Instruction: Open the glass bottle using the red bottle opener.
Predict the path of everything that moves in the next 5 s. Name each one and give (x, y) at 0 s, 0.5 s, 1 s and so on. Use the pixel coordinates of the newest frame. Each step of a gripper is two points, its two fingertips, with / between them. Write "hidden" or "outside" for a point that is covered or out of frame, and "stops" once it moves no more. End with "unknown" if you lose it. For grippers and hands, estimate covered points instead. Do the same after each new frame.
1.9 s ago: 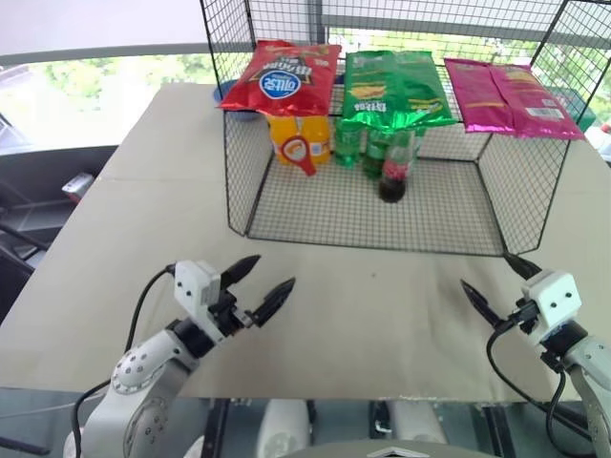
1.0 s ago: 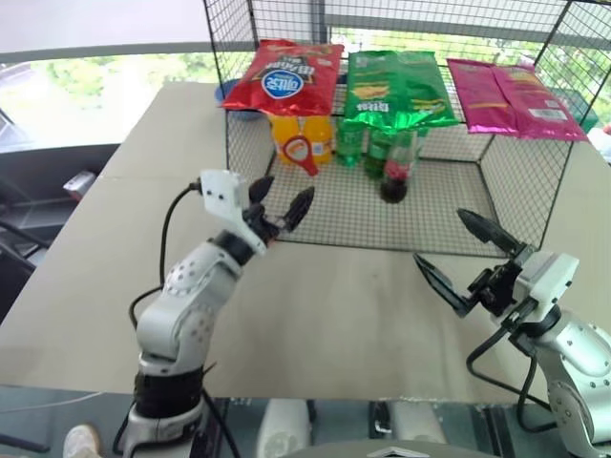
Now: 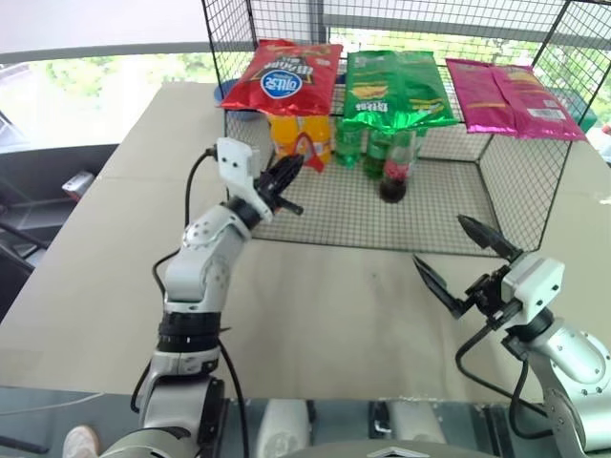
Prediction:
red bottle opener: (307, 152) (327, 166) (352, 196) (349, 203) (412, 208) (449, 208) (456, 206) (455, 204) (451, 207) (449, 209) (447, 210)
glass cola bottle: (397, 164) (389, 163) (395, 164) (395, 164) (403, 165) (409, 165) (411, 165) (412, 165) stops
left gripper: (297, 156)/(304, 156) (311, 167)/(316, 169) (333, 194)/(338, 197) (332, 198)/(337, 202) (331, 194)/(357, 217) (360, 176)/(391, 195) (391, 166)/(420, 176) (399, 161)/(429, 170) stops
right gripper: (412, 254)/(457, 216) (382, 250)/(415, 219) (344, 226)/(370, 204) (346, 230)/(361, 218) (405, 228)/(420, 222) (438, 224)/(451, 222) (443, 223)/(457, 221) (442, 222)/(457, 220) (437, 225)/(452, 223) stops

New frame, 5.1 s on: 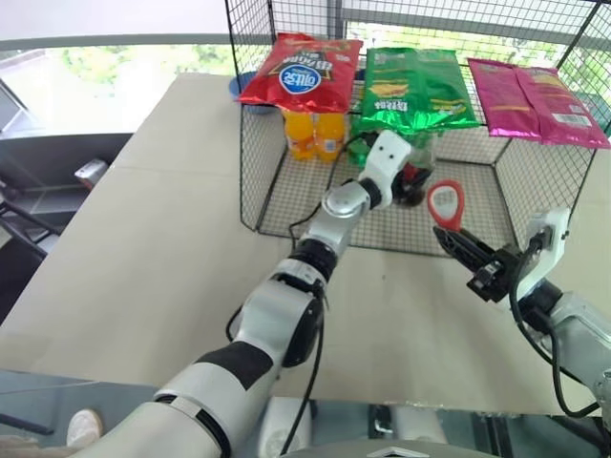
red bottle opener: (446, 211) (443, 212) (451, 217) (443, 221) (436, 224) (426, 226) (401, 239) (392, 240) (383, 241) (374, 243) (394, 233)
glass cola bottle: (417, 166) (413, 199) (380, 237) (360, 265) (363, 270) (364, 269) (366, 268) (371, 271) (376, 274) (380, 277) (374, 266)
red metal bottle cap: hidden (421, 156) (384, 191) (365, 225) (372, 235) (374, 233) (376, 232) (369, 236) (363, 240) (356, 244) (352, 232)
left gripper: (405, 162)/(431, 170) (405, 182)/(425, 207) (373, 217)/(390, 248) (354, 240)/(369, 278) (359, 241)/(372, 284) (360, 246)/(374, 281) (362, 245)/(375, 281) (363, 248)/(380, 283) (363, 251)/(384, 285) (364, 254)/(388, 287) (357, 241)/(380, 278)
right gripper: (432, 227)/(447, 225) (431, 228)/(445, 226) (438, 234)/(453, 231) (431, 238)/(446, 235) (425, 240)/(441, 235) (422, 240)/(435, 232) (409, 247)/(414, 234) (399, 248)/(405, 233) (390, 248)/(395, 233) (382, 251)/(387, 235) (401, 242)/(407, 227)

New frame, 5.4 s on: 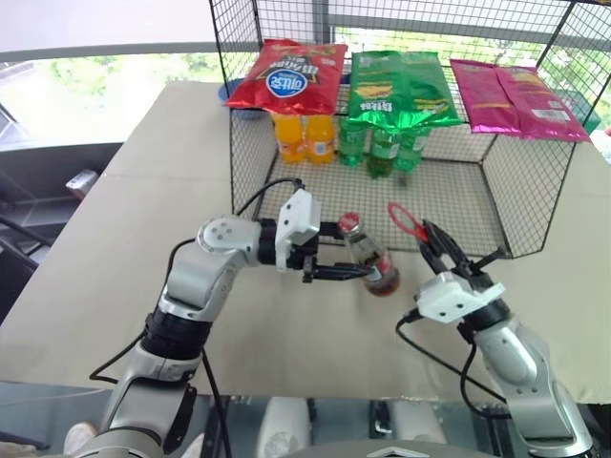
red bottle opener: (411, 224) (400, 245) (409, 237) (411, 231) (411, 229) (428, 218) (420, 222) (407, 232) (401, 234) (394, 233) (390, 231)
red metal bottle cap: (349, 221) (345, 222) (360, 225) (382, 226) (389, 225) (393, 224) (391, 225) (386, 225) (381, 226) (375, 226) (372, 226)
left gripper: (351, 230)/(374, 270) (347, 231)/(366, 269) (360, 235)/(371, 273) (371, 232)/(377, 276) (377, 234)/(384, 273) (382, 236)/(391, 269) (380, 236)/(390, 270) (376, 237)/(386, 271) (373, 237)/(384, 271) (369, 237)/(382, 270) (367, 236)/(381, 269)
right gripper: (416, 236)/(423, 220) (404, 254)/(410, 242) (411, 245)/(417, 236) (413, 238)/(421, 231) (413, 237)/(421, 229) (428, 225)/(438, 218) (424, 232)/(432, 220) (414, 243)/(419, 227) (408, 244)/(414, 228) (401, 244)/(407, 226) (398, 242)/(403, 224)

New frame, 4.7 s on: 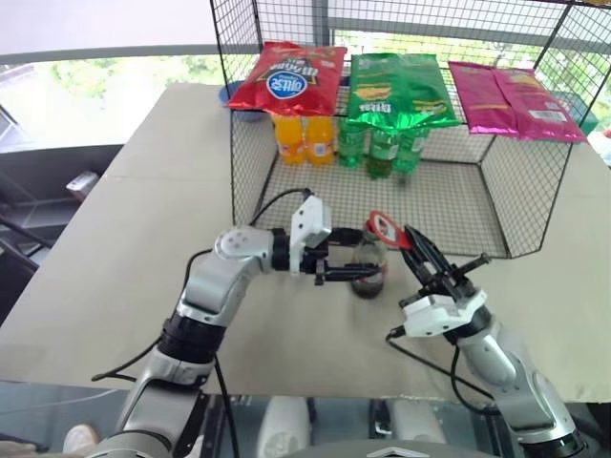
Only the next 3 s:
red bottle opener: (391, 232) (391, 231) (392, 227) (412, 208) (438, 225) (435, 281) (434, 283)
red metal bottle cap: (373, 226) (374, 227) (380, 226) (357, 265) (316, 327) stops
right gripper: (399, 243)/(405, 225) (400, 242)/(404, 224) (404, 235)/(407, 216) (422, 215)/(425, 198) (439, 236)/(448, 227) (428, 291)/(453, 279) (418, 282)/(456, 258)

